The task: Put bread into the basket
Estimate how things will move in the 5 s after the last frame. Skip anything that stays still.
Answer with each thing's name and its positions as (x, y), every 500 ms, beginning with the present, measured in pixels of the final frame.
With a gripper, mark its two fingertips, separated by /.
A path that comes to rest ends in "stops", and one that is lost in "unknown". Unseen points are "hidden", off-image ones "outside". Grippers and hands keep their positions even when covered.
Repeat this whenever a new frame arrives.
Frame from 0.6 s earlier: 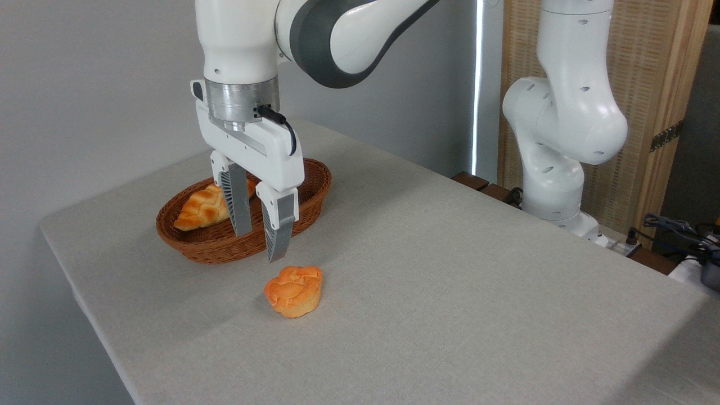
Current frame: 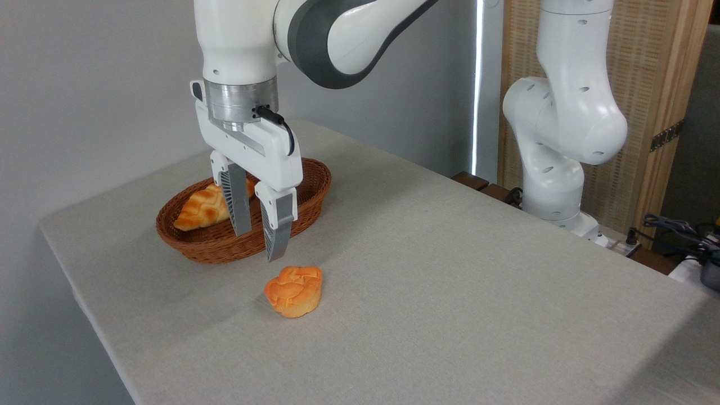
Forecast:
round orange bread roll: (294, 291) (294, 291) (294, 291) (294, 291) (294, 291) (294, 291) (292, 290) (289, 287) (287, 286) (270, 268) (241, 217)
robot gripper: (243, 234)/(273, 260) (243, 234)/(273, 260) (243, 234)/(273, 260) (243, 234)/(273, 260) (261, 255)/(293, 281) (280, 277)/(312, 303) (282, 281)/(313, 307) (280, 280)/(310, 307) (279, 281)/(305, 305) (265, 267)/(284, 282) (237, 217)/(253, 232)

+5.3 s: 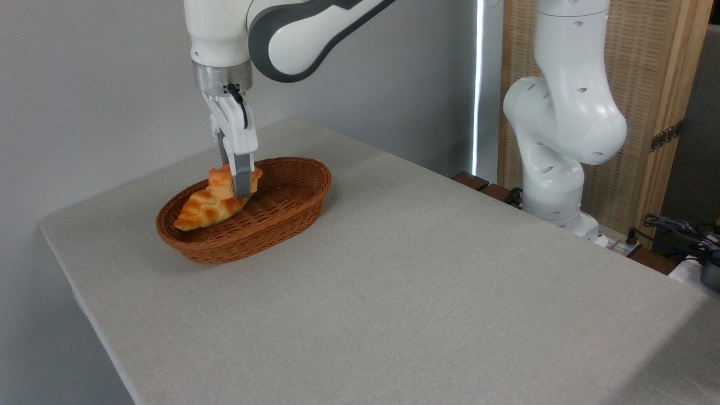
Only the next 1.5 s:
round orange bread roll: (235, 181) (241, 180) (258, 200) (257, 204)

